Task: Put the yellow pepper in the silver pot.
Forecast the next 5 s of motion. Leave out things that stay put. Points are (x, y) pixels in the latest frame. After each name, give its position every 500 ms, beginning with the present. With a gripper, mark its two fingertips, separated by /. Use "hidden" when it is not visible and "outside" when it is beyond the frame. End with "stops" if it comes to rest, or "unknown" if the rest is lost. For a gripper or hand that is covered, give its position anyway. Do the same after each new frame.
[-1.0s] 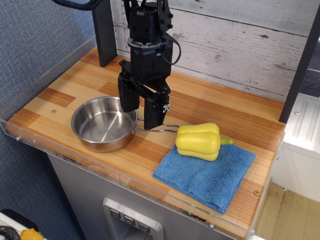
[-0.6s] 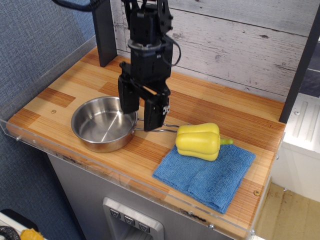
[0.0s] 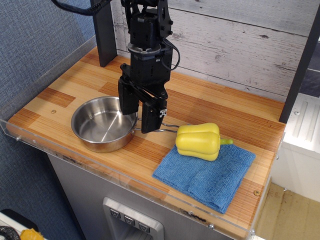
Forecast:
yellow bell pepper: (199, 142) (199, 142) (201, 144) (200, 143) (200, 143) (205, 138) (201, 139) (193, 135) (183, 127) (143, 122) (98, 109)
black robot gripper: (130, 112)/(150, 130) (166, 91)/(173, 111) (195, 101)/(197, 122) (185, 95)/(190, 122) (189, 105)/(194, 132) (201, 124)/(207, 148) (198, 126)/(208, 153) (188, 124)/(205, 151) (174, 119)/(200, 145) (135, 112)/(160, 138) (87, 102)/(115, 121)

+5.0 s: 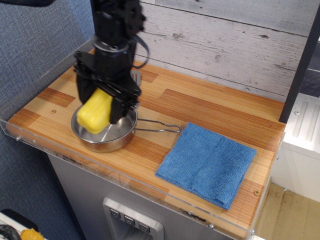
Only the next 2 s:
yellow bell pepper: (98, 109) (97, 118) (98, 120) (100, 122) (101, 122)
black robot gripper: (87, 102)/(115, 121) (85, 109)/(113, 126) (86, 99)/(114, 117) (87, 90)/(115, 107) (87, 84)/(116, 102)

